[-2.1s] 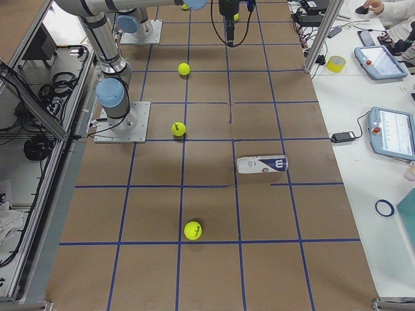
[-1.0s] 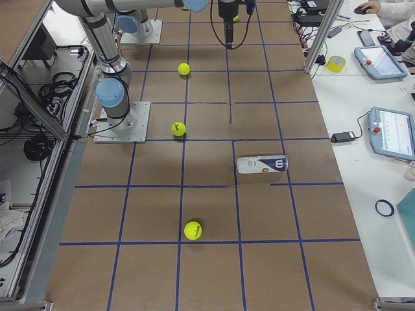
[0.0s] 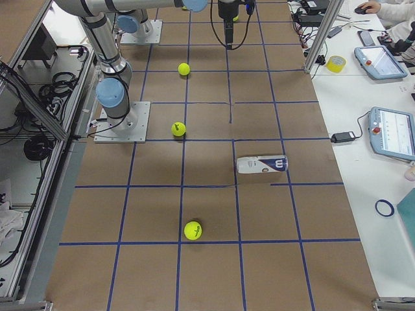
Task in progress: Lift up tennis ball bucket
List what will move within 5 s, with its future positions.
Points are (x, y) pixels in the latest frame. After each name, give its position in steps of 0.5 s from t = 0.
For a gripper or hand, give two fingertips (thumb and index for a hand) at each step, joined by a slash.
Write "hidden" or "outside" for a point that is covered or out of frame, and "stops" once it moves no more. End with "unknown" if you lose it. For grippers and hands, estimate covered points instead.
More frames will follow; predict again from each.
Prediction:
white tennis ball can: (262, 165) (262, 165) (262, 165) (262, 165) (262, 165) (262, 165) (262, 165) (262, 164) (267, 158) (268, 131) (269, 102)
human hand on the left: (365, 12)/(358, 8) (366, 12)/(358, 8) (370, 16)/(364, 11) (378, 21)/(373, 17) (385, 27)/(381, 23) stops
robot's right gripper: (229, 37)/(230, 50) (239, 53)/(238, 67) (259, 75)/(259, 89) (279, 111)/(282, 126) (285, 139)/(290, 155) (281, 153)/(287, 169) (278, 155)/(283, 171) (277, 157)/(283, 170) (284, 148)/(290, 161) (282, 117)/(292, 127) (272, 81)/(286, 85)

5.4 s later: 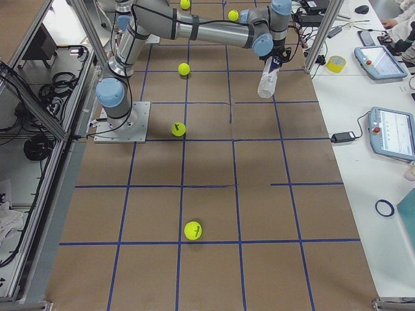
white tennis ball can: (269, 77) (254, 68) (241, 63) (237, 63) (236, 62) stops
robot's left gripper: outside outside outside outside outside outside outside (226, 14)/(226, 20) (229, 30)/(232, 32) (233, 42)/(237, 41) (233, 48)/(238, 47)
robot's right gripper: (262, 61)/(275, 61) (243, 52)/(255, 51) (234, 53)/(246, 52) (230, 53)/(241, 51) (228, 49)/(243, 48) (236, 50)/(251, 48) (247, 51)/(263, 51) (255, 53)/(273, 55) (257, 57)/(275, 61) (252, 45)/(264, 54) (242, 35)/(248, 48)

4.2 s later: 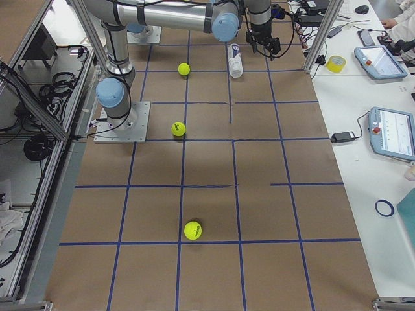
white tennis ball can: (235, 61) (235, 61) (235, 61) (237, 56) (242, 45) (247, 34) (250, 34) (252, 39) stops
robot's left gripper: (230, 35)/(234, 36) (233, 45)/(238, 44) (234, 49)/(237, 48) (238, 43)/(239, 43) (244, 31)/(244, 31) (248, 24)/(249, 24) (252, 29)/(252, 29) (252, 34)/(252, 35) (254, 23)/(253, 31) (251, 4)/(251, 14) outside
robot's right gripper: (256, 52)/(273, 59) (249, 39)/(259, 50) (239, 34)/(243, 48) (235, 28)/(237, 42) (232, 30)/(234, 42) (230, 35)/(231, 47) stops

